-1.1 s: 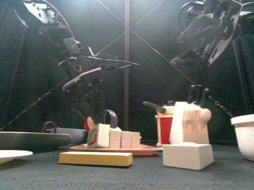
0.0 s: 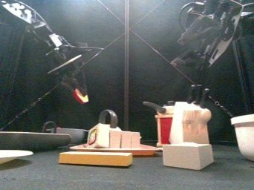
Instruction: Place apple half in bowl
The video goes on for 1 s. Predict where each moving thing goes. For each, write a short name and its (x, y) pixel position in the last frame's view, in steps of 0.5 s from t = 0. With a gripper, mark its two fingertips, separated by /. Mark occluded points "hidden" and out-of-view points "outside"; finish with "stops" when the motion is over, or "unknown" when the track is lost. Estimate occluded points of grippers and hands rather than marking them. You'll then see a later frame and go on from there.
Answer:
red apple half: (81, 96) (72, 118) (69, 131)
left gripper: (78, 94)/(86, 96) (70, 117)/(77, 118) (67, 125)/(78, 124)
right gripper: (171, 63)/(178, 42) (173, 66)/(180, 45) (166, 59)/(171, 37)

